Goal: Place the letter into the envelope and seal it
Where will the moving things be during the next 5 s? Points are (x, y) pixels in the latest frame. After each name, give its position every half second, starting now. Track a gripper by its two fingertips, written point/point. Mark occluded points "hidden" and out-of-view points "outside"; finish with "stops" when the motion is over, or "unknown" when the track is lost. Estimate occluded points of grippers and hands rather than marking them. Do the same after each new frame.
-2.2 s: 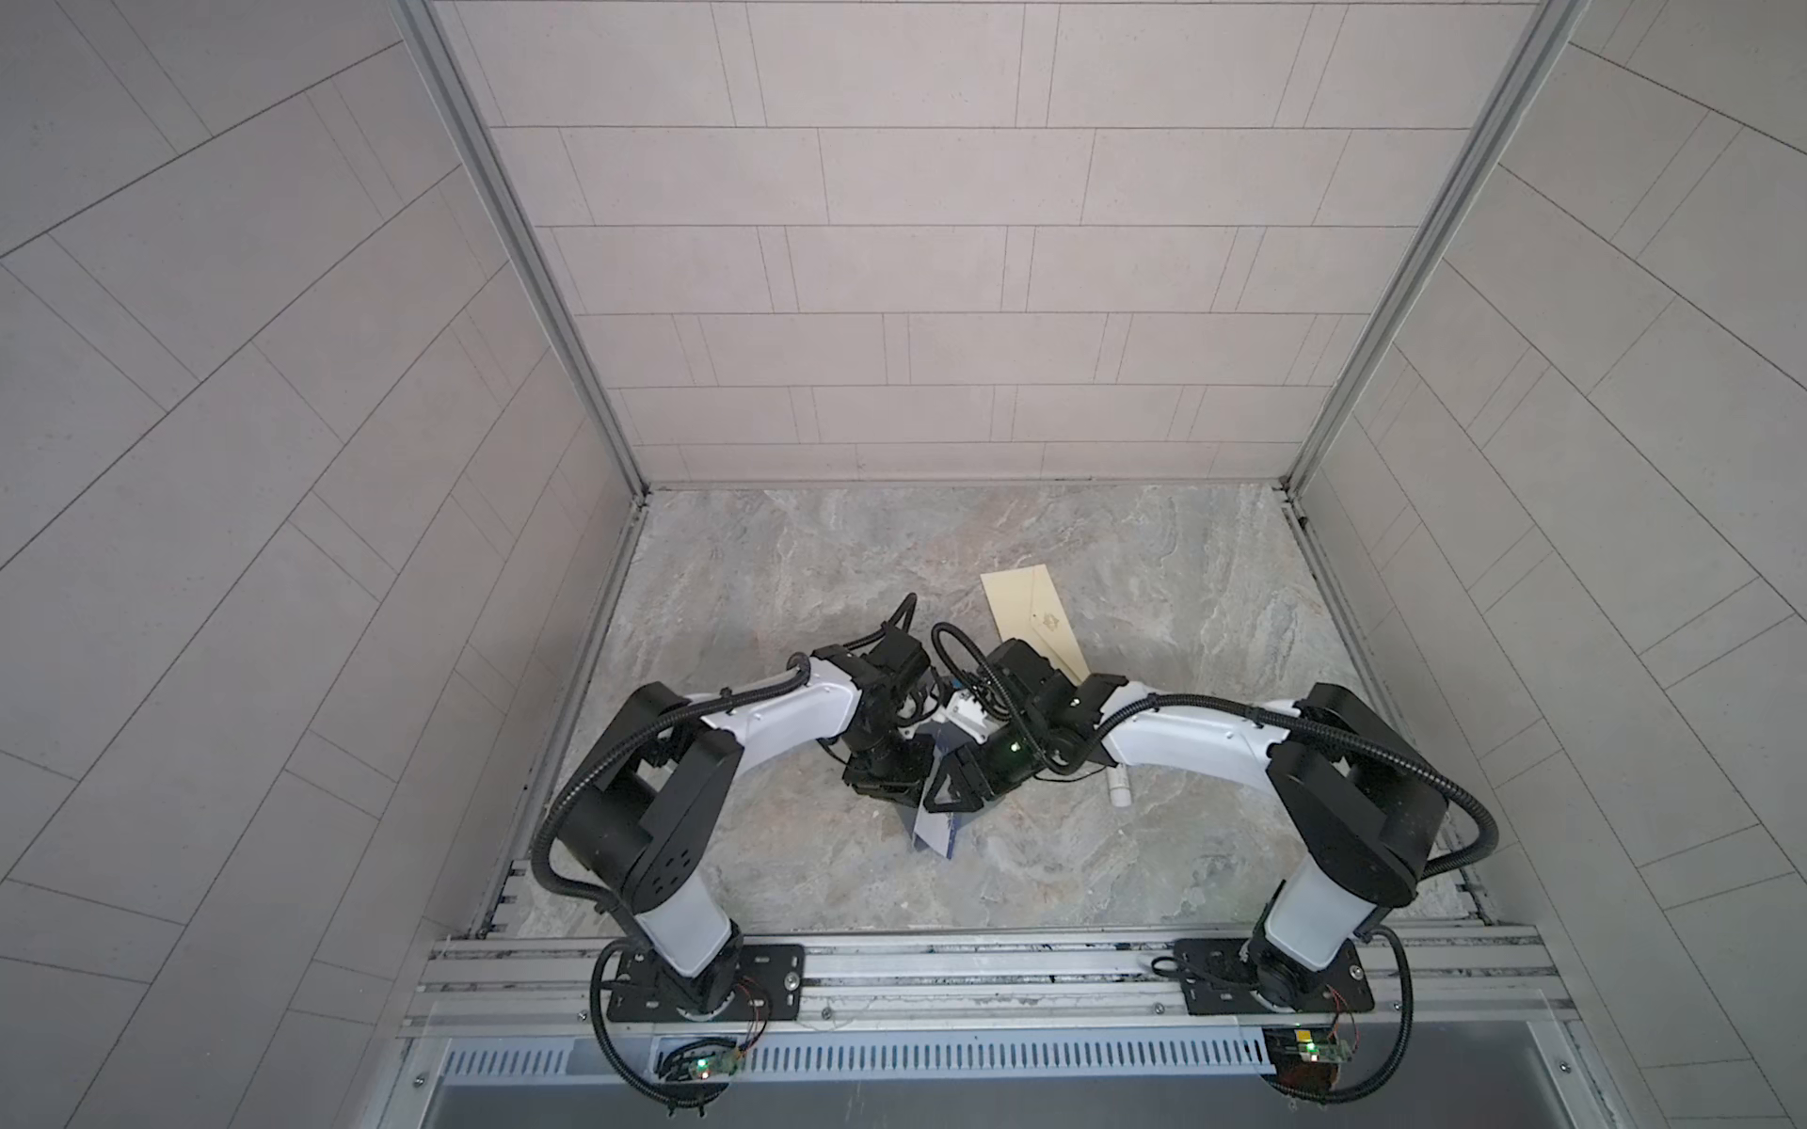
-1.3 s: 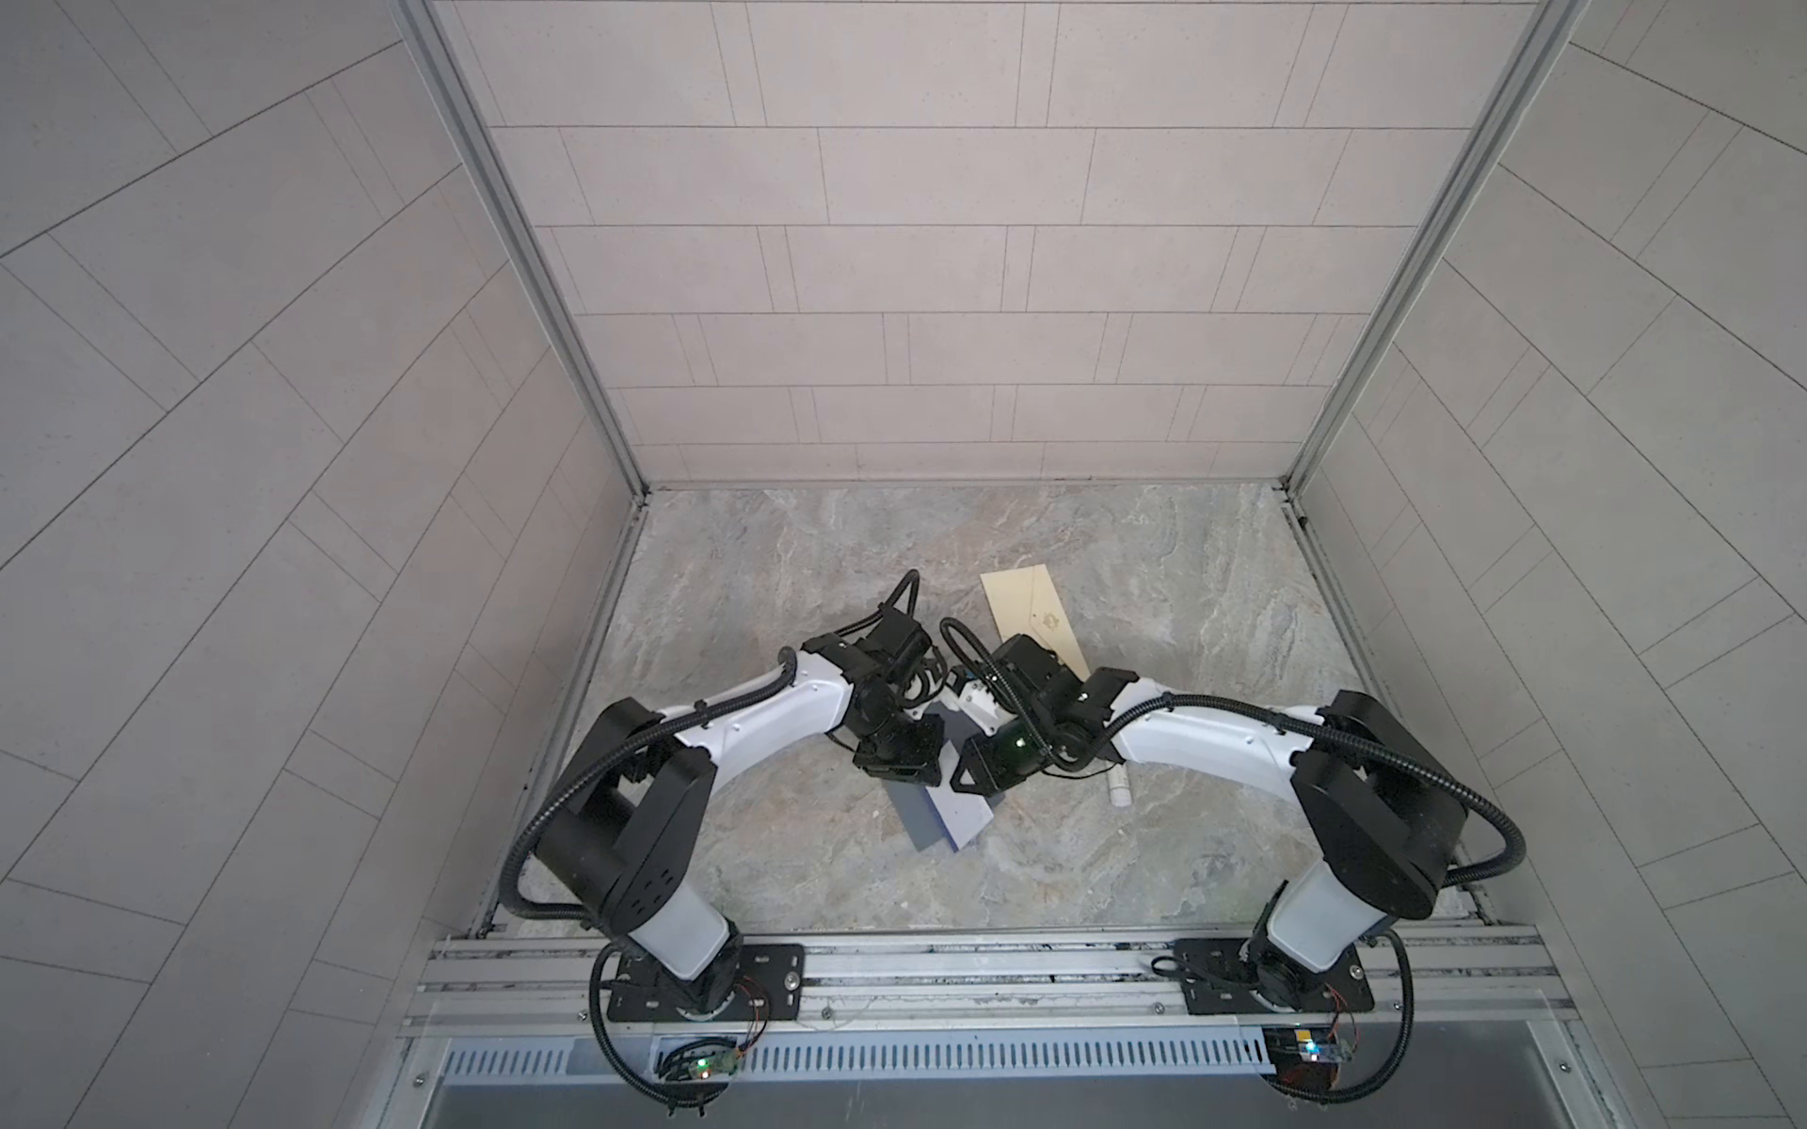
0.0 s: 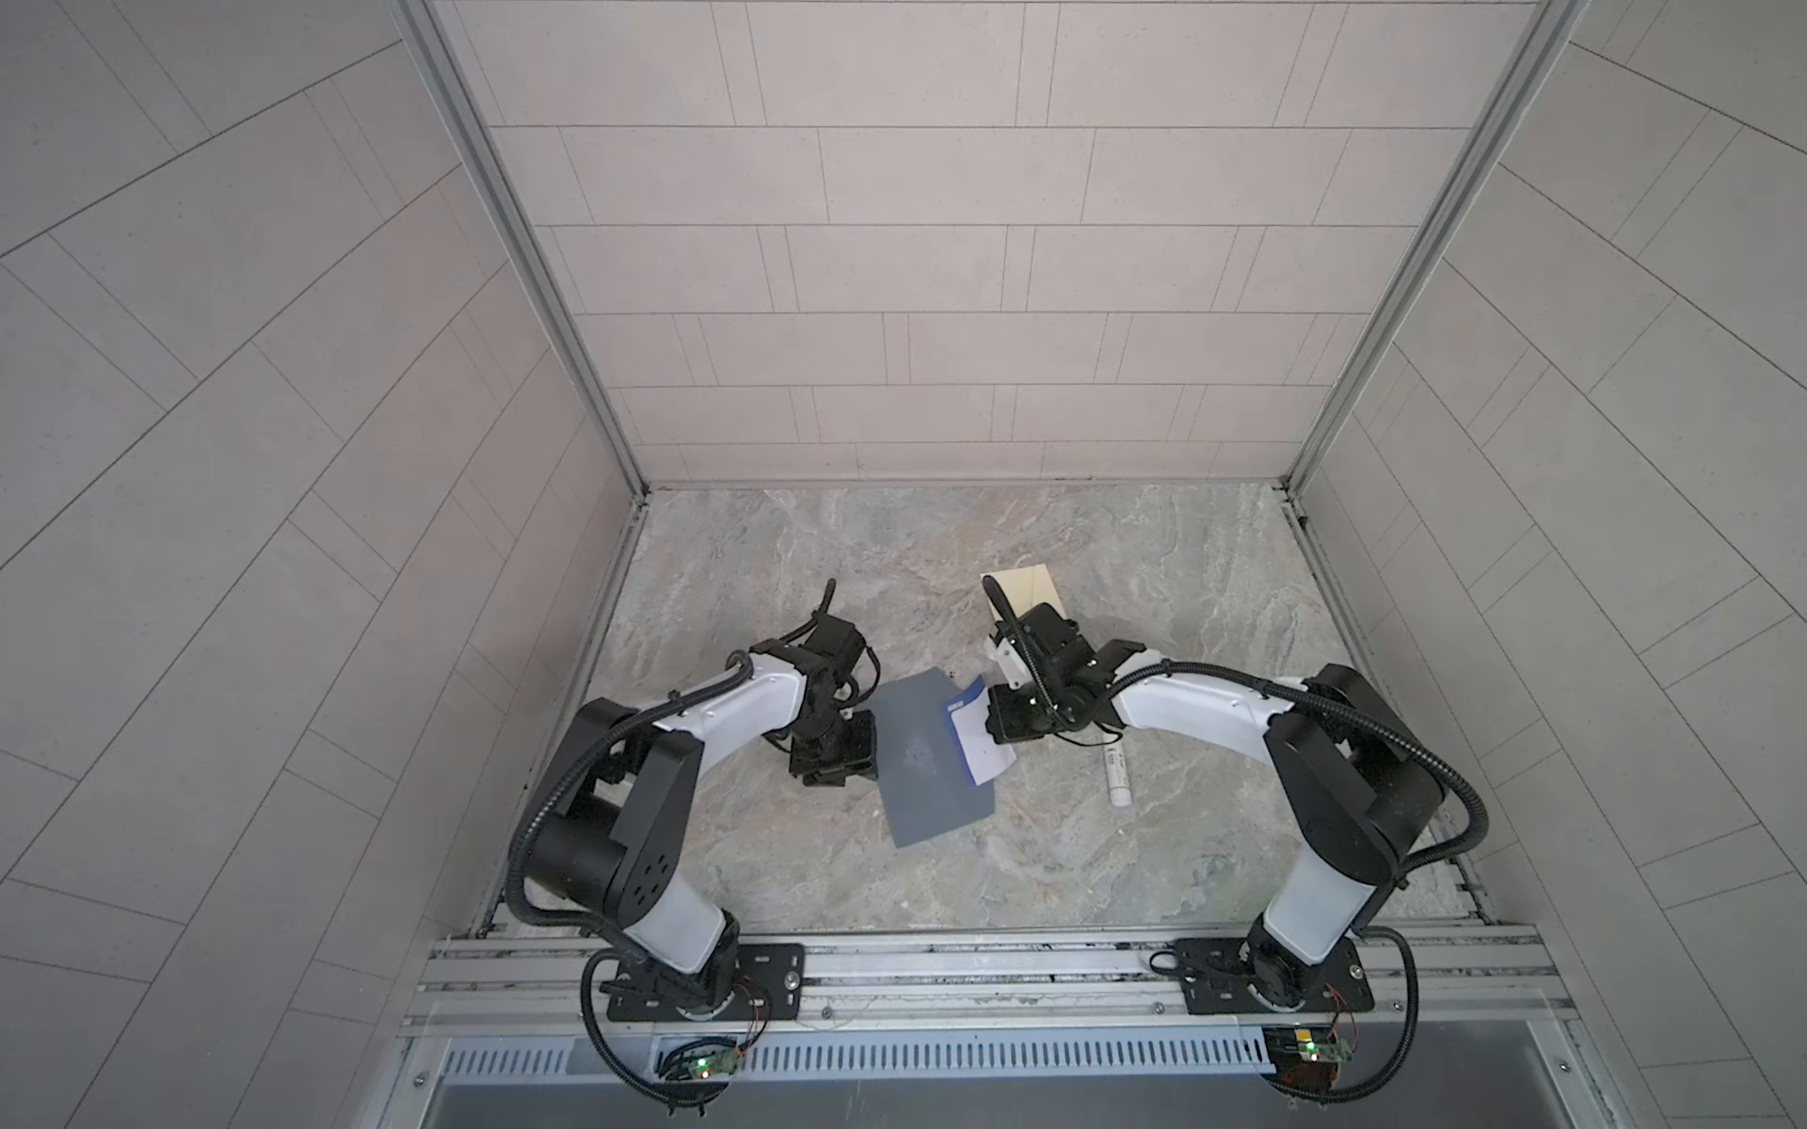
white glue stick: (1115, 771) (1115, 771) (1115, 771) (1115, 771) (1115, 771) (1115, 771) (1115, 771) hidden hidden hidden (982, 706)
left gripper: (864, 779)/(875, 765) (889, 776)/(903, 765) (897, 774)/(911, 764) (904, 772)/(919, 763) (912, 771)/(926, 762) (917, 771)/(931, 760) (927, 762)/(941, 751) (943, 742)/(957, 729) (959, 721)/(973, 707) (970, 706)/(986, 691) (973, 699)/(995, 682)
right gripper: (988, 731)/(997, 742) (980, 751)/(988, 759) (973, 753)/(983, 762) (967, 755)/(977, 765) (960, 756)/(971, 768) (946, 760)/(959, 771) (958, 765)/(974, 777) (1010, 774)/(1029, 785) (1062, 782)/(1085, 794) (1062, 769)/(1085, 781) (984, 723)/(1002, 737)

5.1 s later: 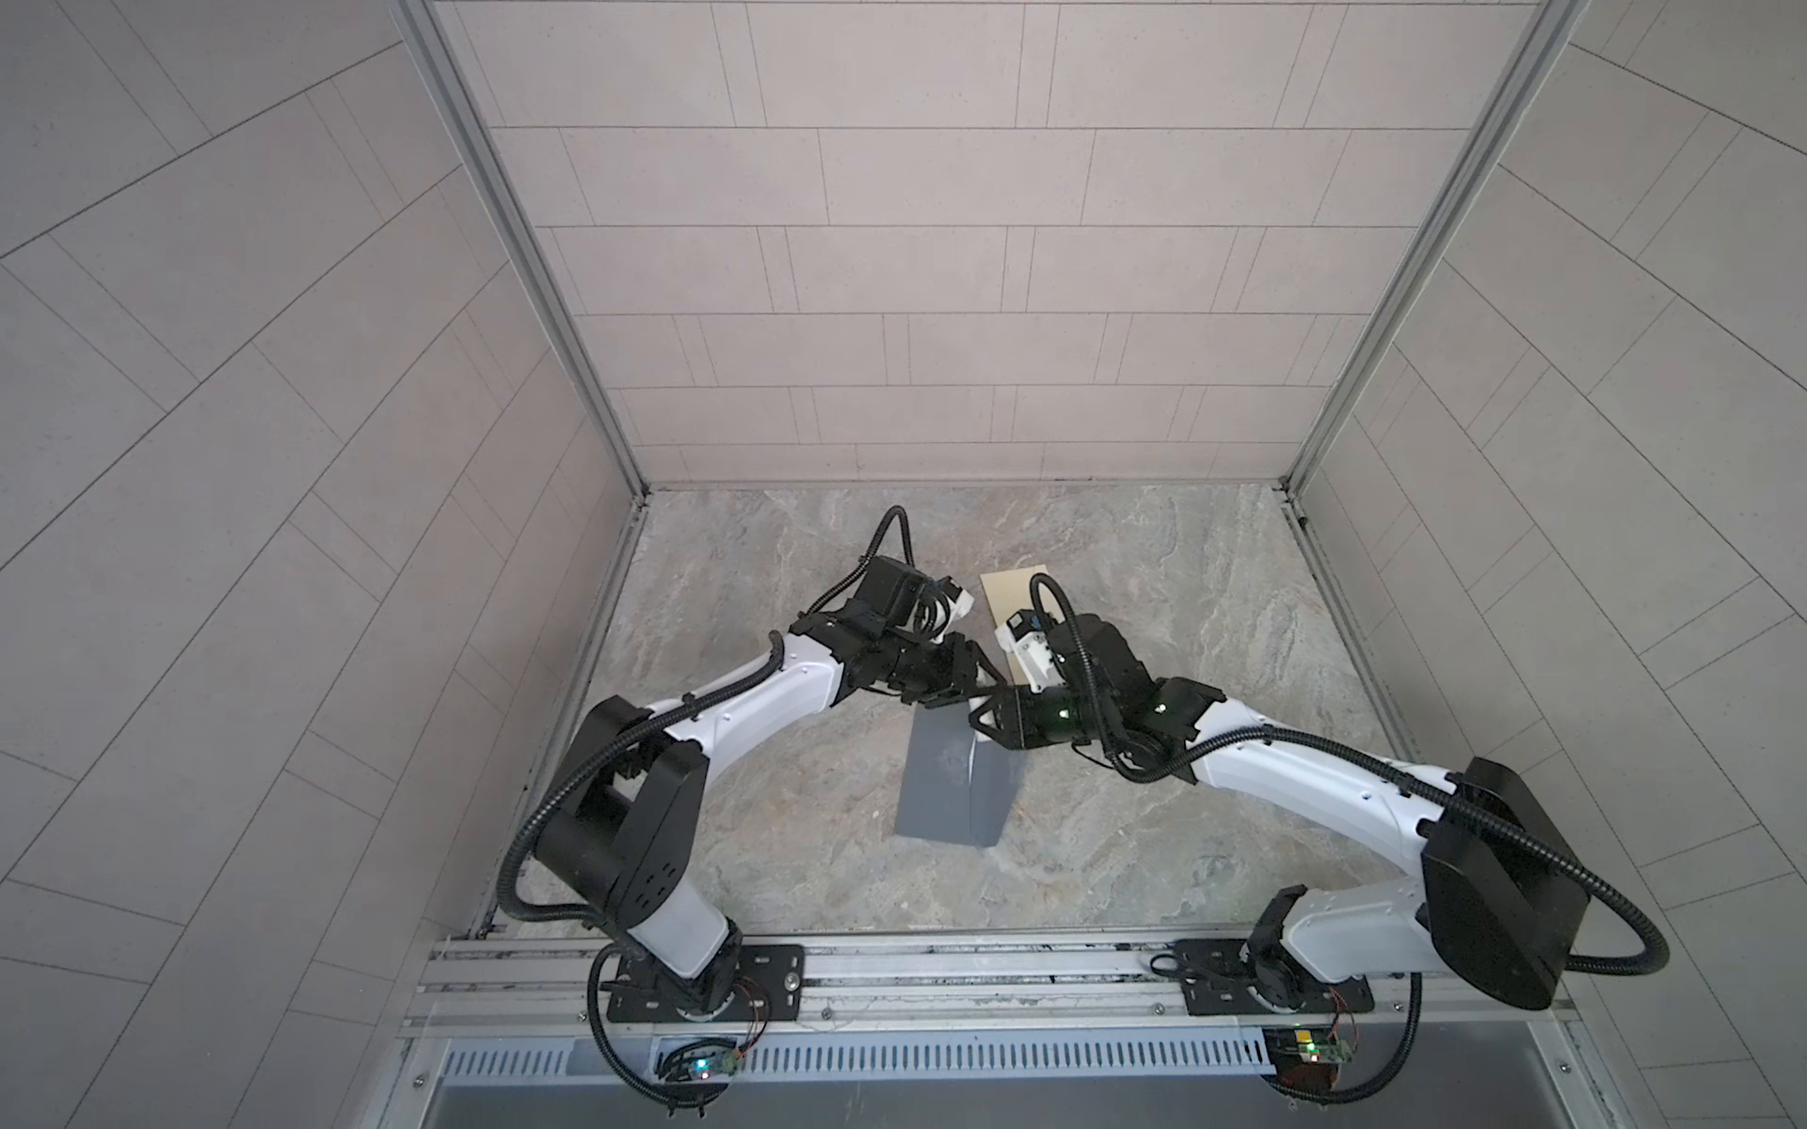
white glue stick: (982, 706) (978, 660) (977, 610) (977, 603) (977, 598) (970, 661) (958, 745) stops
left gripper: (974, 697)/(997, 680) (965, 653)/(989, 637) (957, 601)/(980, 581) (957, 595)/(980, 575) (956, 589)/(976, 570) (923, 644)/(939, 629) (881, 724)/(895, 714) (884, 746)/(898, 738) (901, 765)/(915, 756) (914, 762)/(928, 752) (920, 762)/(935, 751)
right gripper: (968, 714)/(985, 728) (968, 674)/(986, 677) (971, 627)/(991, 615) (971, 617)/(991, 604) (969, 609)/(989, 594) (960, 666)/(979, 663) (949, 745)/(969, 755) (937, 741)/(959, 749) (932, 734)/(954, 739) stops

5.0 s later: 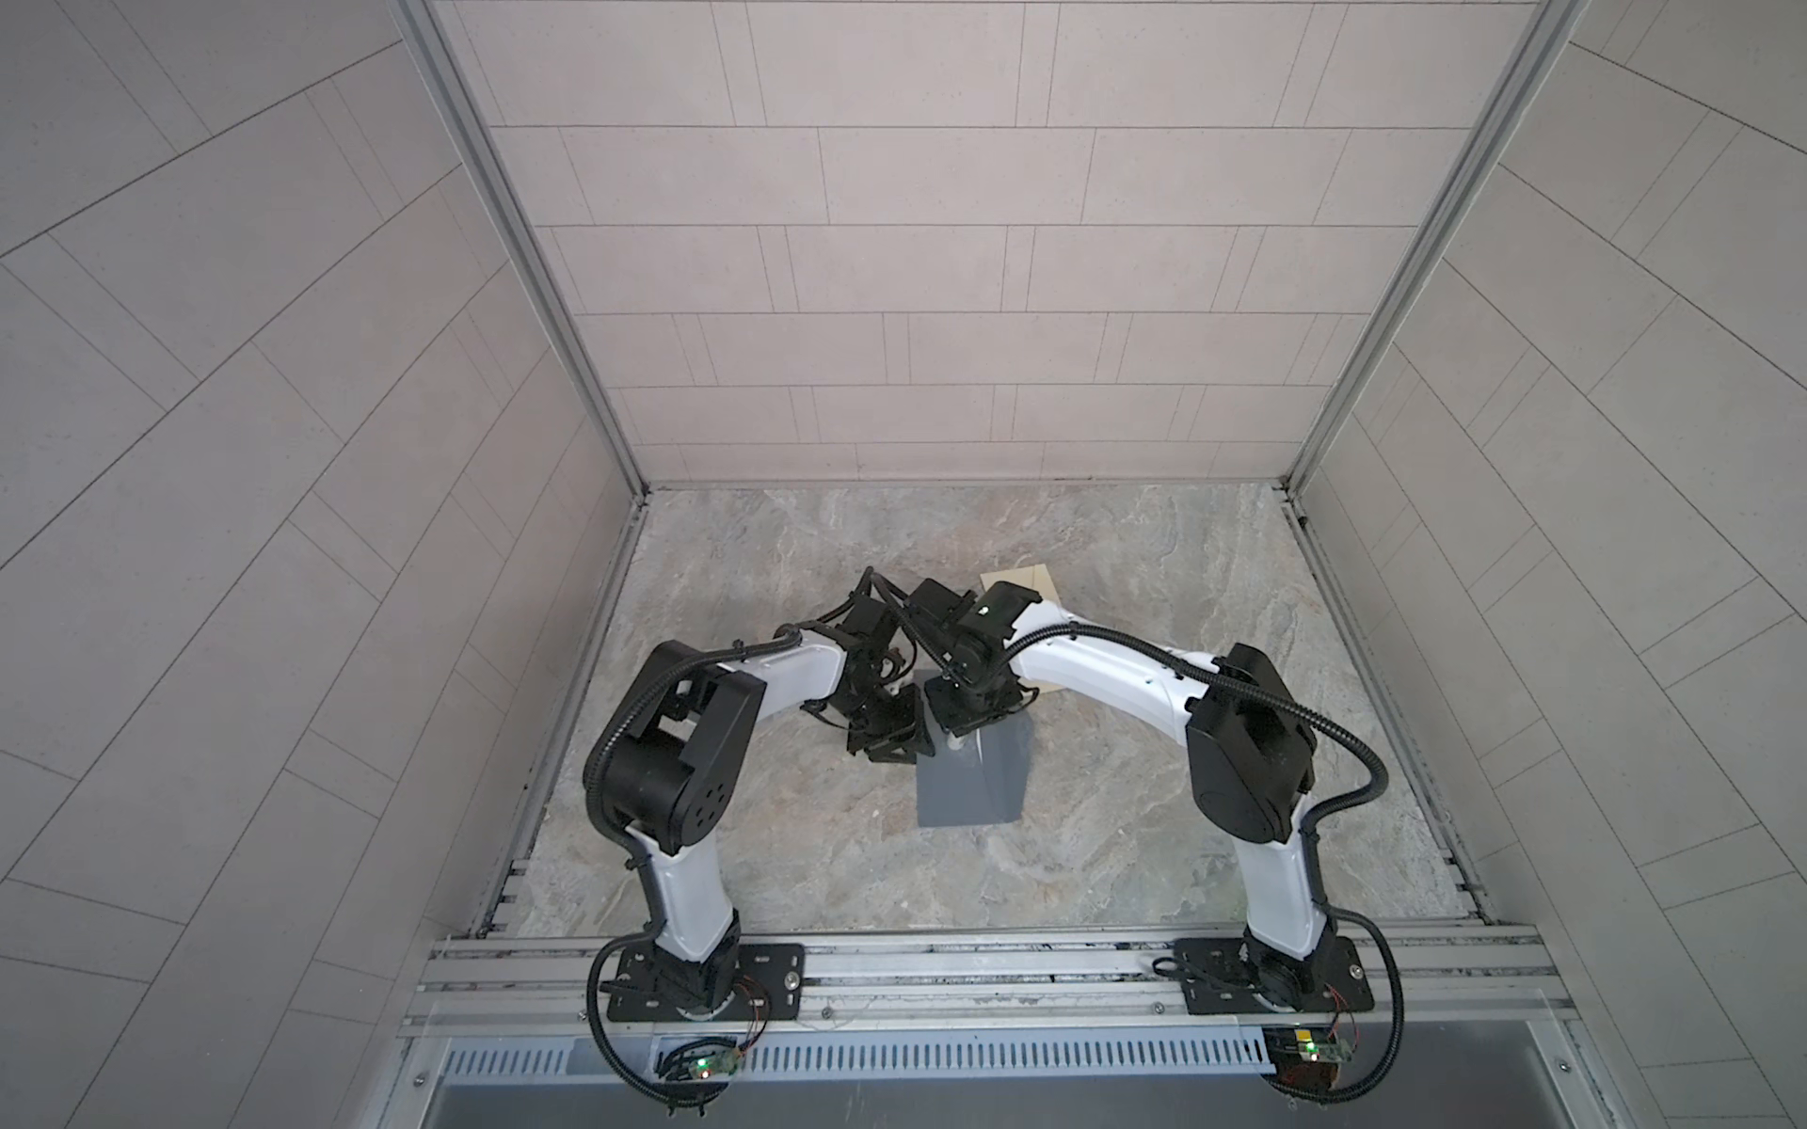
white glue stick: (954, 731) (954, 731) (954, 731) hidden hidden hidden (971, 738) (1010, 720) (1050, 703) (1044, 736) (1037, 744)
right gripper: (943, 728)/(966, 734) (942, 727)/(965, 734) (936, 727)/(958, 734) (937, 729)/(960, 735) (953, 733)/(975, 739) (952, 740)/(975, 745) (960, 741)/(982, 744) (1002, 725)/(1023, 721) (1045, 708)/(1065, 697) (1045, 740)/(1065, 726) (1033, 731)/(1048, 717)

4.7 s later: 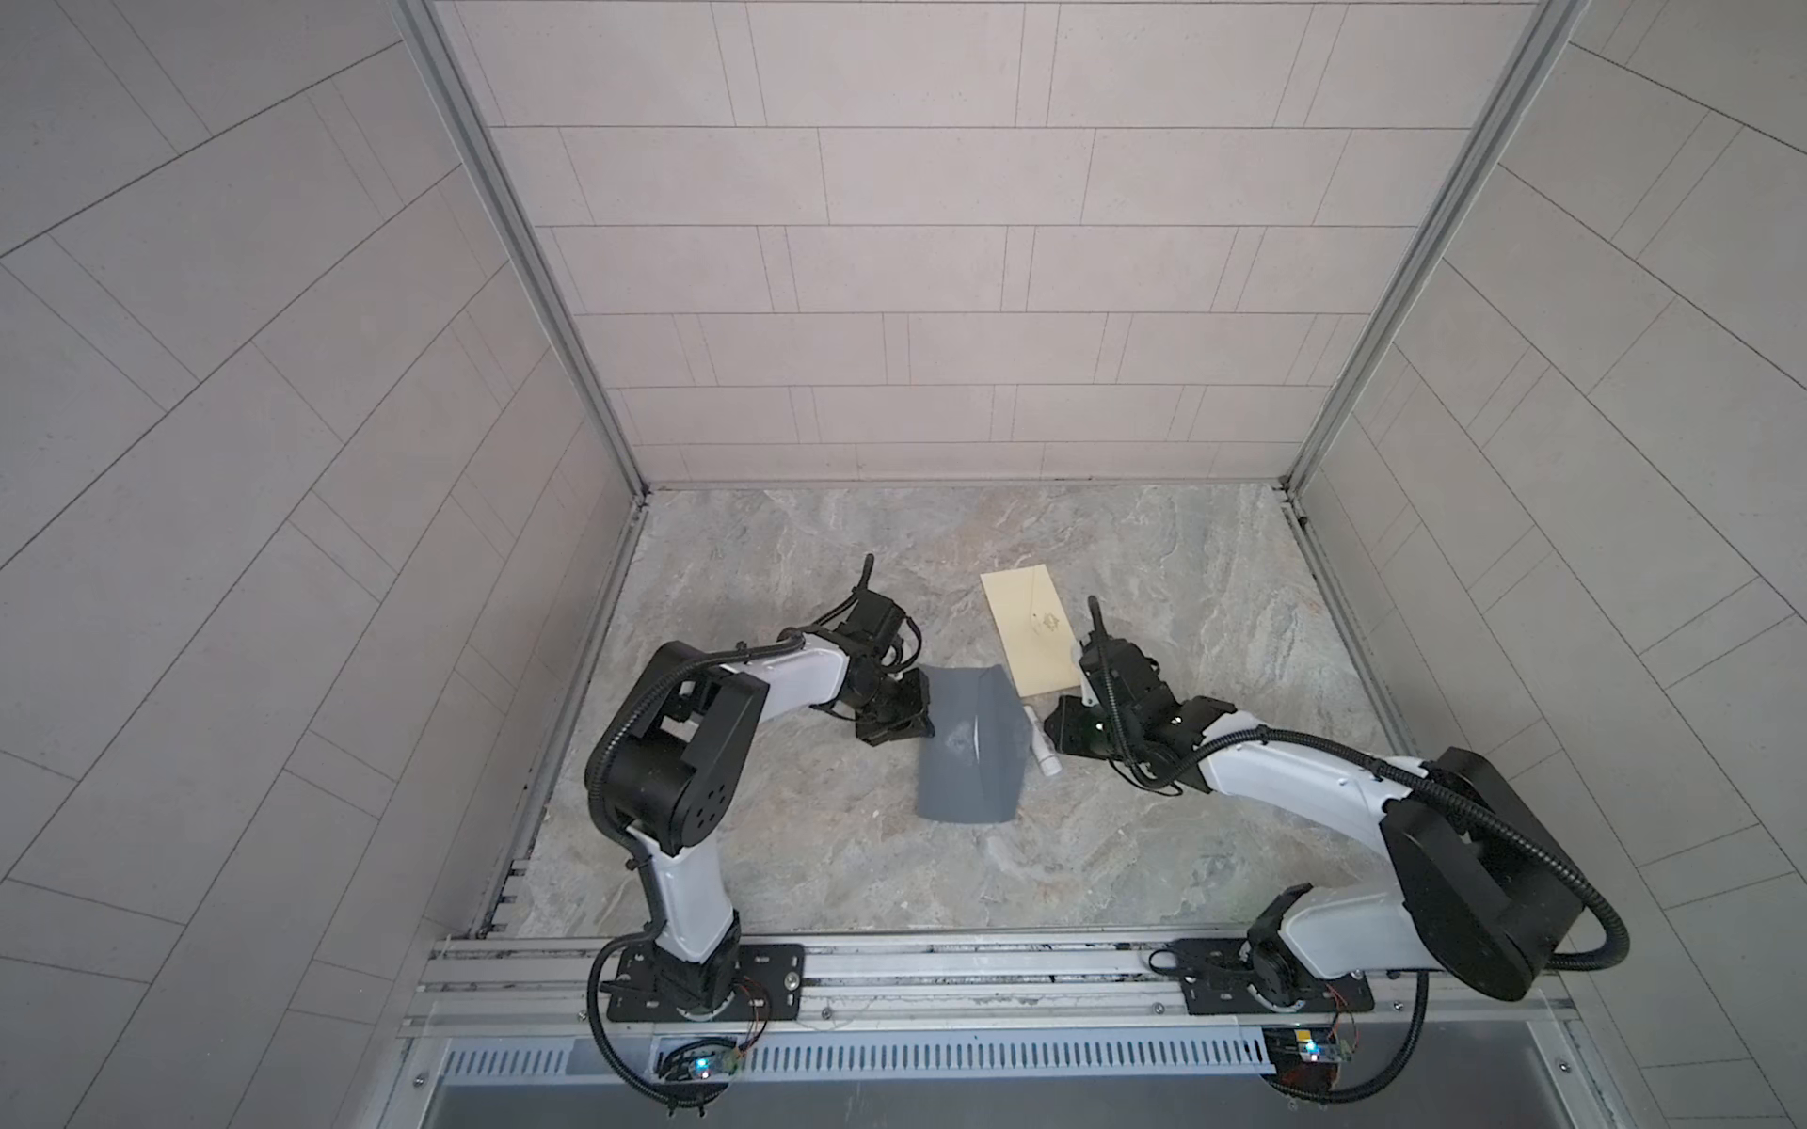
right gripper: (1045, 728)/(1065, 711) (1022, 734)/(1033, 723) (988, 725)/(999, 737) (1036, 723)/(1044, 734) (1020, 732)/(1028, 744) (972, 741)/(983, 752) (948, 742)/(960, 751) stops

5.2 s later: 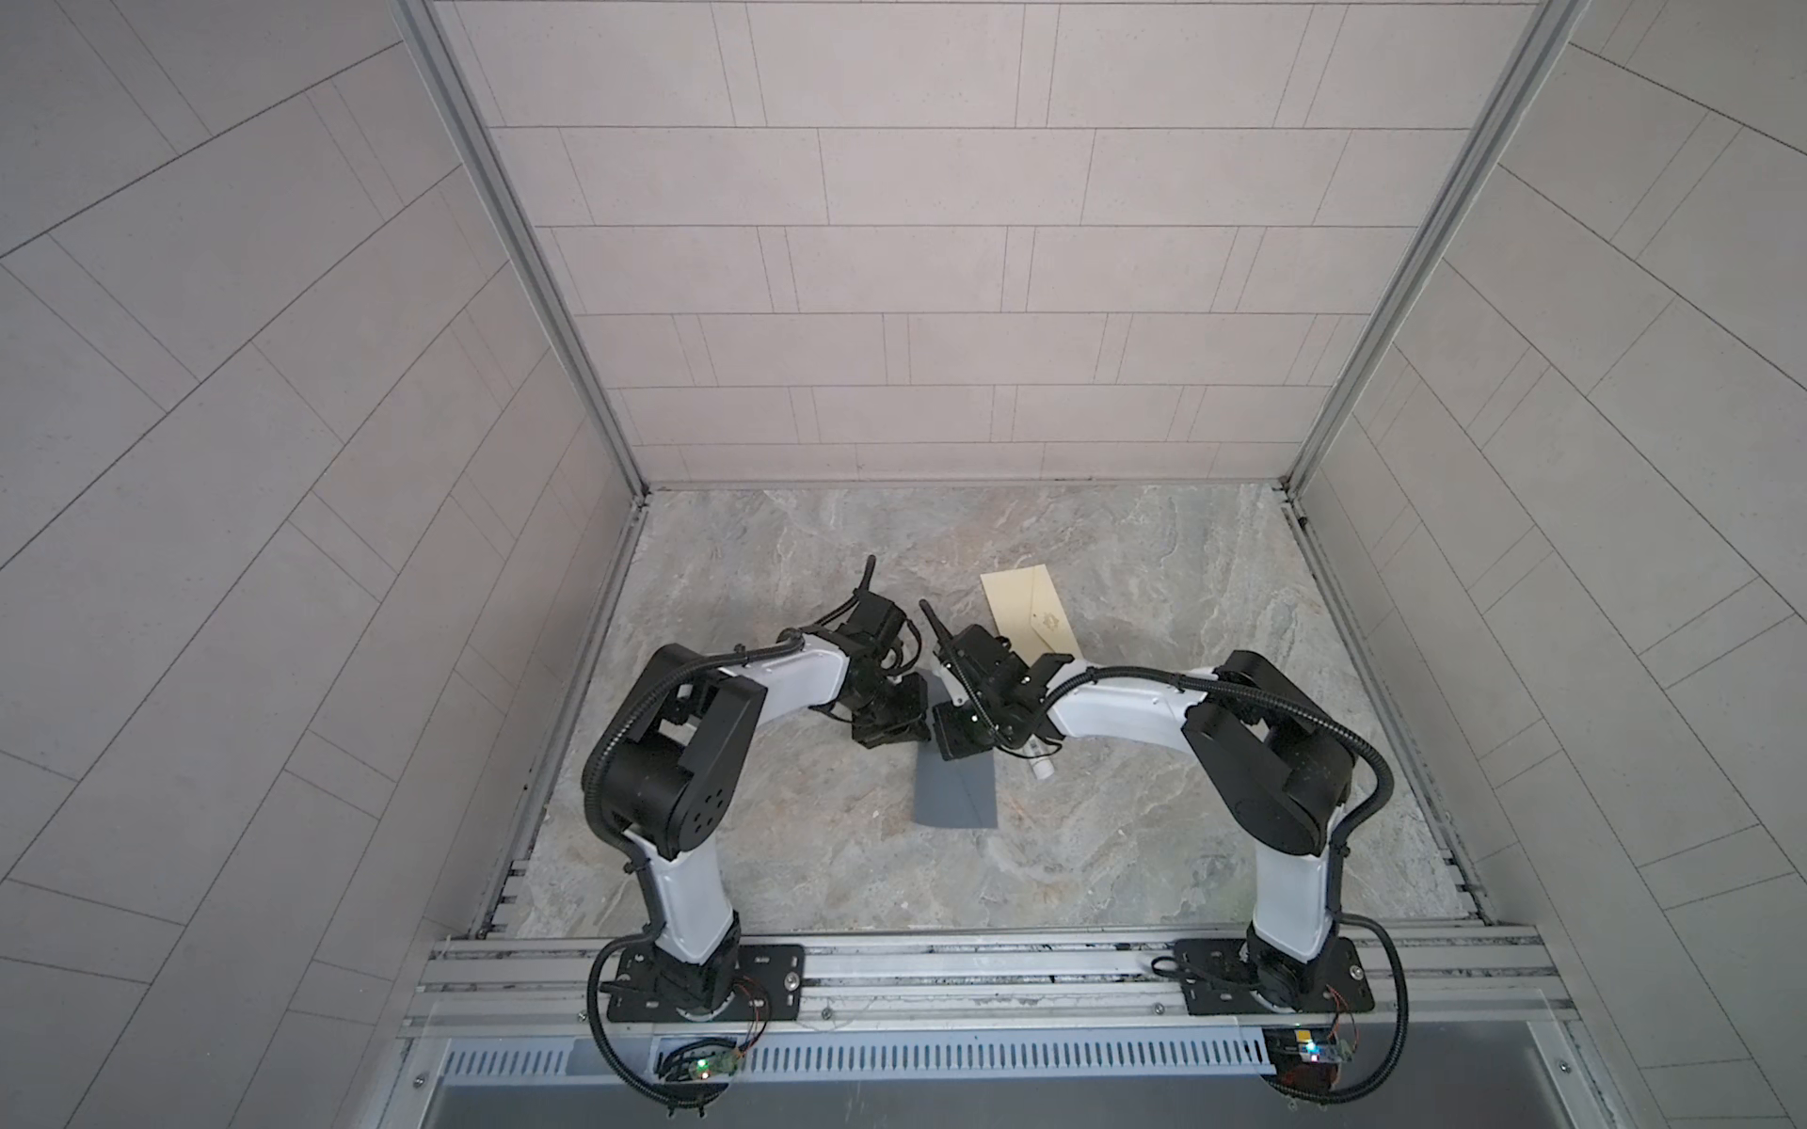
white glue stick: (1033, 745) (1033, 745) (1033, 745) (1033, 745) (1033, 745) (1033, 745) hidden (1002, 694) (995, 694) hidden hidden
left gripper: (918, 739)/(929, 731) (920, 742)/(932, 734) (920, 742)/(932, 734) (922, 739)/(933, 731) (946, 692)/(959, 681) (964, 666)/(979, 654) (968, 685)/(985, 673) stops
right gripper: (937, 751)/(949, 759) (953, 730)/(964, 742) (955, 738)/(966, 749) (956, 746)/(967, 758) (1024, 715)/(1035, 734) (1029, 744)/(1046, 763) (1022, 761)/(1042, 775) (993, 707)/(1010, 721) (984, 703)/(1001, 714) stops

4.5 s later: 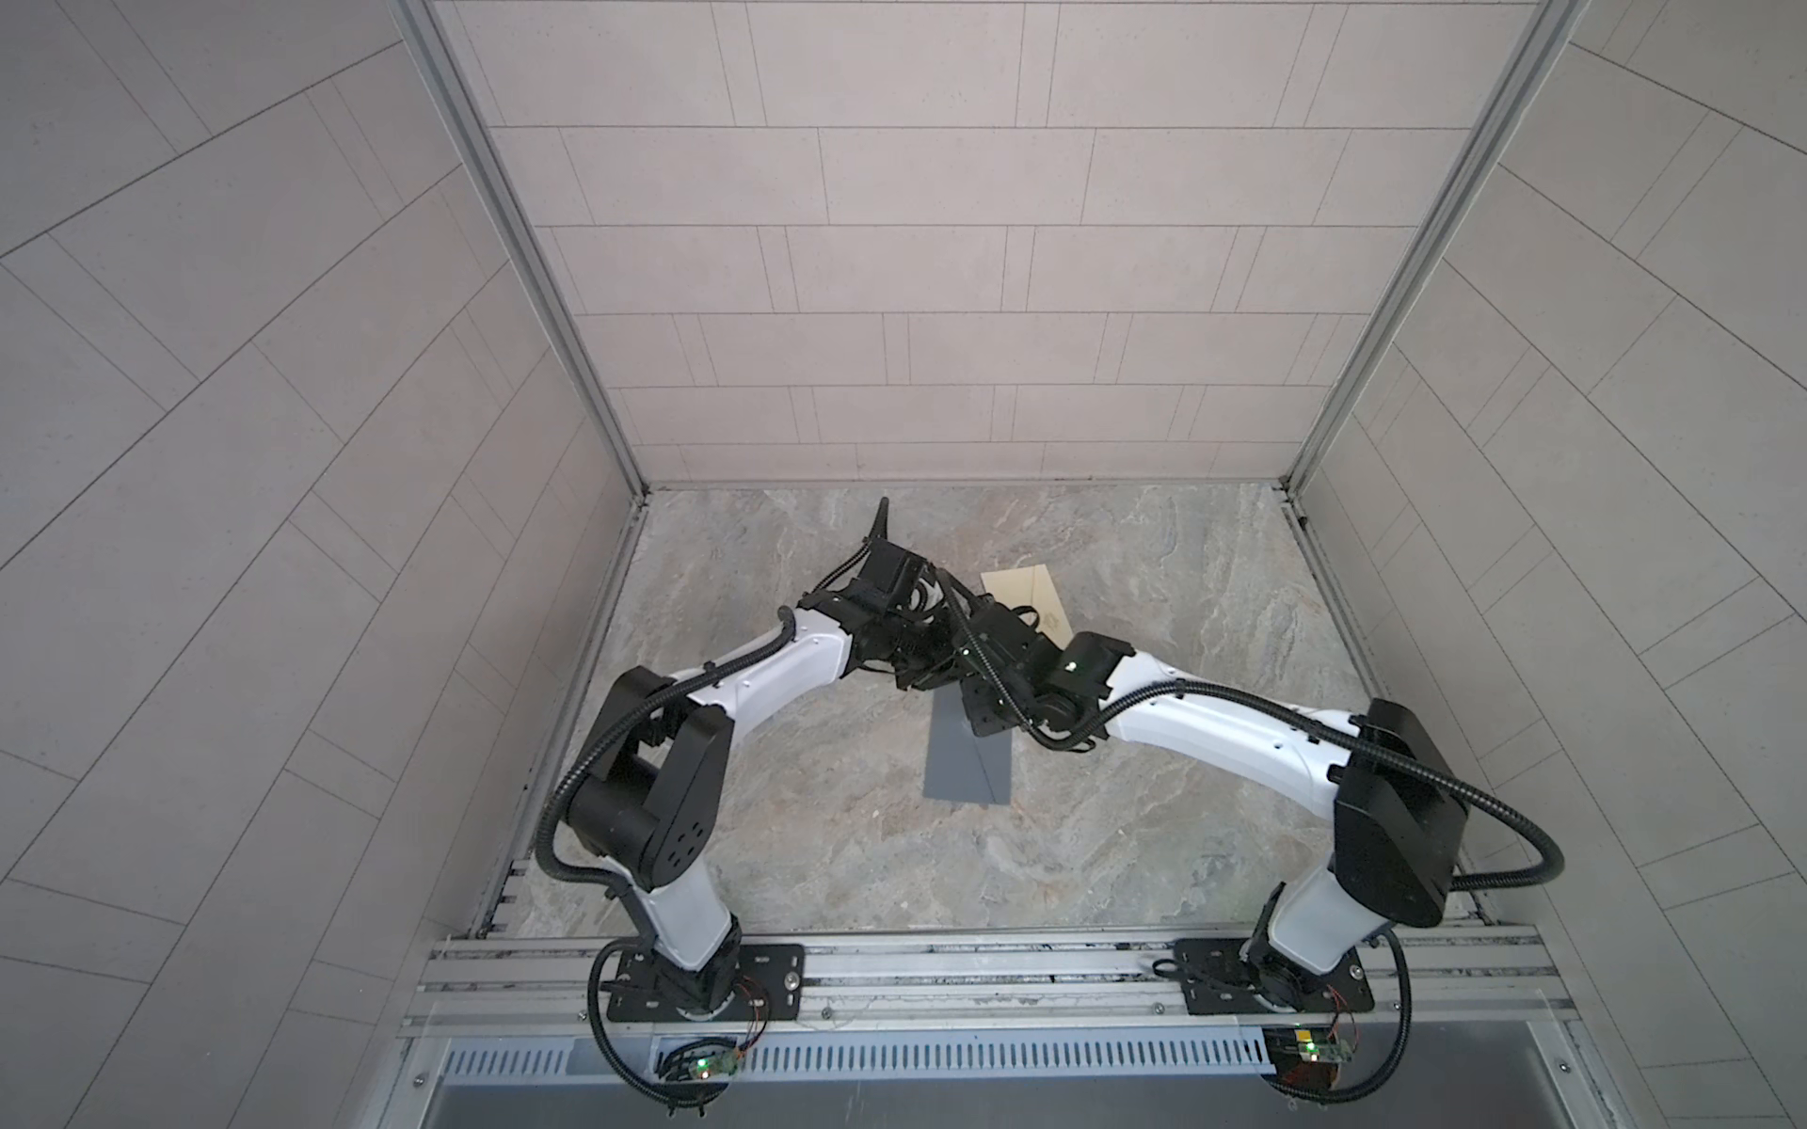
right gripper: (968, 720)/(988, 731) (973, 710)/(993, 721) (977, 701)/(997, 712) (982, 718)/(1002, 728) (981, 737)/(1001, 752) (985, 725)/(1007, 750) (1015, 682)/(1042, 710) (999, 699)/(1021, 706) (994, 702)/(1016, 715) (980, 725)/(1002, 748) (1006, 702)/(1031, 709)

